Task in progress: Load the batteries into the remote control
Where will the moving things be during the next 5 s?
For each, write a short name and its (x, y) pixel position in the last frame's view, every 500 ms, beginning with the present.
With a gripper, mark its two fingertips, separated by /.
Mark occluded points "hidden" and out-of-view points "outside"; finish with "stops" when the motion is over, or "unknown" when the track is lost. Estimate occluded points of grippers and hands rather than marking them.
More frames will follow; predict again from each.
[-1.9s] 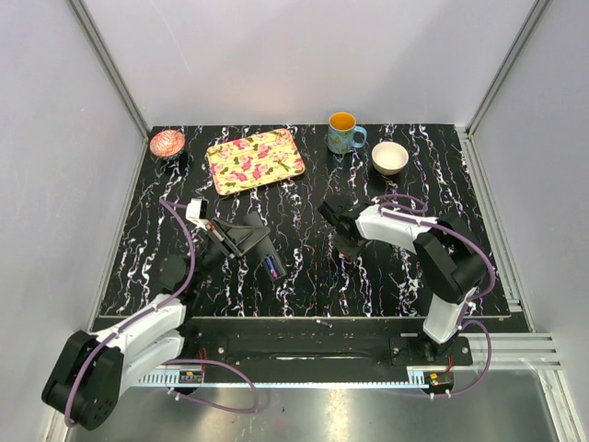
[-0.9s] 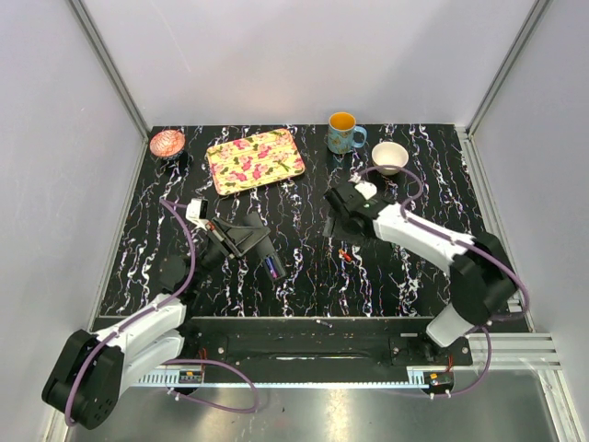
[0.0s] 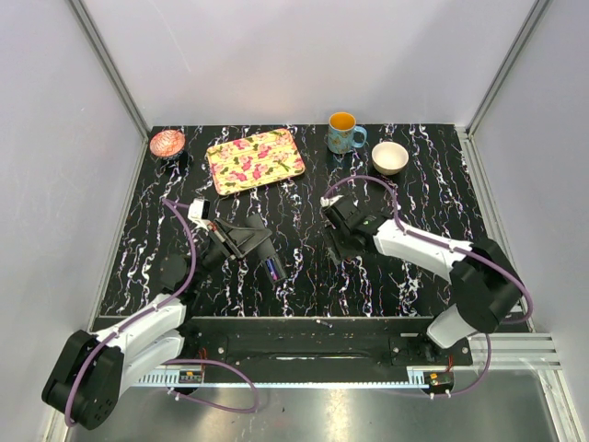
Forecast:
black remote control: (266, 249) (270, 250) (272, 250) (272, 251) (273, 251) (278, 249) (293, 247) (303, 248) (308, 249) stops
red and orange battery: hidden hidden hidden hidden hidden (341, 242) (331, 252) (322, 261) (318, 265) stops
robot's left gripper: (272, 229)/(271, 229) (276, 232)/(275, 231) (279, 232)/(278, 232) (279, 233)/(279, 233) (279, 234)/(279, 233) (282, 234)/(281, 233) (302, 232)/(302, 231) (311, 230)/(311, 228) (314, 232)/(314, 231) stops
robot's right gripper: (337, 258)/(357, 249) (341, 264)/(355, 258) (344, 261)/(354, 257) (346, 260)/(349, 259) (347, 260)/(347, 260) (350, 253)/(350, 253) (337, 262)/(337, 262) (328, 272)/(328, 272) (323, 275)/(323, 275) stops

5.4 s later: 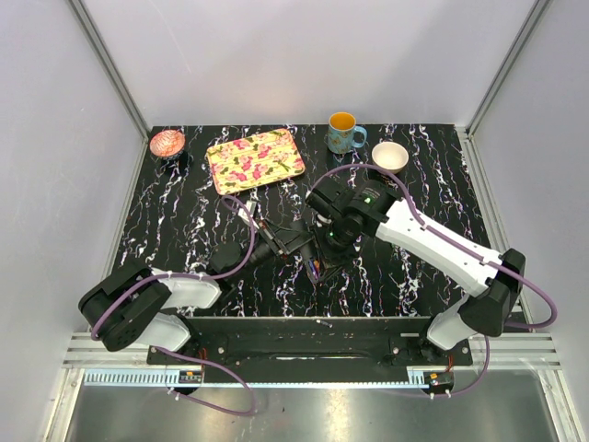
robot's right gripper: (325, 276)/(325, 276) (324, 274)/(325, 274) (321, 272)/(329, 270) (316, 257)/(329, 254) (326, 254)/(350, 248) (313, 264)/(330, 252) (314, 269)/(327, 253) (317, 276)/(330, 260) (316, 274)/(328, 259) (315, 272)/(327, 259) (313, 269)/(323, 258)

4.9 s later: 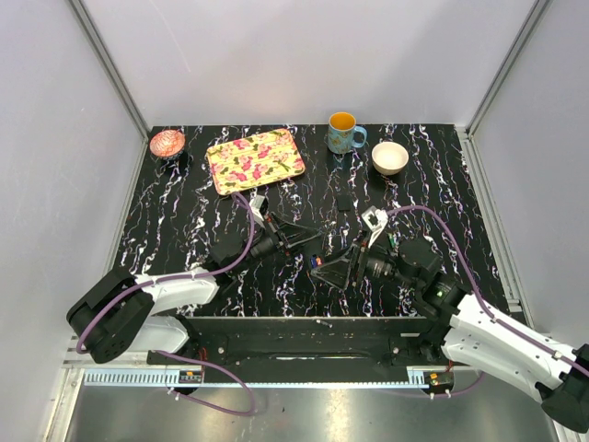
black remote control: (313, 250) (313, 252) (314, 256) (315, 258) (315, 259) (304, 256) (292, 251) (280, 250) (277, 253) stops
red and orange battery: (319, 264) (319, 267) (322, 275) (322, 277) (322, 279) (313, 275) (301, 270) (291, 269) (288, 272) stops
robot's left gripper: (322, 234)/(321, 232) (322, 234)/(322, 232) (324, 237)/(324, 235) (324, 239)/(324, 237) (325, 240)/(325, 239) (325, 240)/(325, 239) (315, 232)/(315, 230) (285, 231)/(285, 231) (277, 237)/(277, 237) stops
robot's right gripper: (313, 269)/(324, 258) (313, 267)/(322, 259) (313, 262)/(320, 256) (309, 267)/(318, 261) (314, 266)/(321, 263) (312, 266)/(317, 265) (323, 251)/(338, 247) (338, 218)/(367, 219) (329, 197)/(350, 195) (334, 203)/(355, 200) (337, 204)/(351, 202)

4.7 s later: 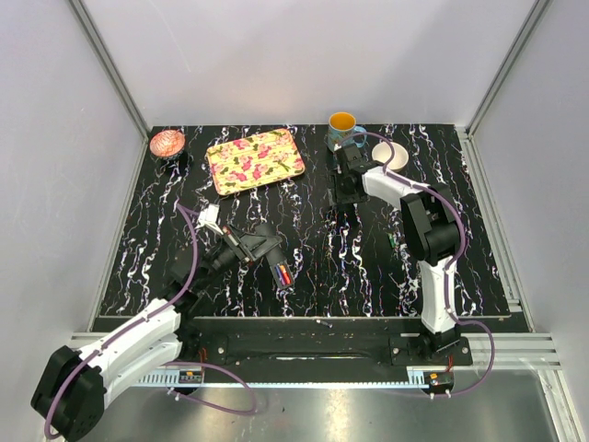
black remote control: (274, 256) (275, 257) (280, 252) (295, 249) (308, 249) (311, 249) (314, 244) stops
red and orange battery: (285, 275) (286, 276) (291, 270) (304, 263) (316, 263) (320, 265) hidden hidden hidden hidden hidden
black battery cover: (343, 203) (343, 203) (348, 206) (347, 228) (334, 251) (323, 255) (322, 256) (323, 256) (323, 256) (324, 257) (326, 260)
robot's left gripper: (281, 238)/(281, 237) (282, 239)/(282, 238) (284, 238)/(284, 237) (297, 224)/(297, 223) (313, 235)/(313, 233) (316, 234)/(316, 232) (320, 227)/(320, 226) (320, 226)/(321, 224) (321, 225)/(321, 224) (323, 227)/(323, 226) (325, 229)/(325, 227)
robot's right gripper: (333, 204)/(353, 202) (339, 203)/(350, 202) (347, 206)/(358, 207) (342, 234)/(355, 231) (323, 254)/(336, 249) (321, 257)/(333, 252) (320, 258)/(332, 253) stops

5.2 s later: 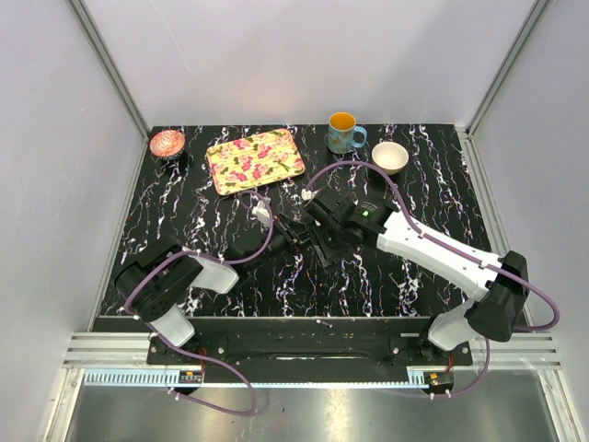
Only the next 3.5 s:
black remote control: (319, 245) (318, 242) (316, 239) (314, 236) (309, 198) (264, 227) (262, 239) (262, 239)
black battery cover: (327, 261) (325, 258) (322, 254) (320, 251) (318, 218) (269, 239) hidden hidden
robot's left gripper: (325, 230)/(325, 228) (328, 231)/(328, 230) (329, 232)/(330, 231) (321, 220)/(321, 219) (311, 184)/(313, 182) (253, 213)/(256, 213) (253, 229)/(262, 231) (251, 223)/(277, 225)
robot's right gripper: (323, 262)/(335, 256) (325, 263)/(337, 257) (326, 262)/(338, 256) (325, 256)/(343, 248) (353, 251)/(377, 246) (351, 246)/(375, 243) (352, 245)/(376, 243) (356, 248)/(380, 245)

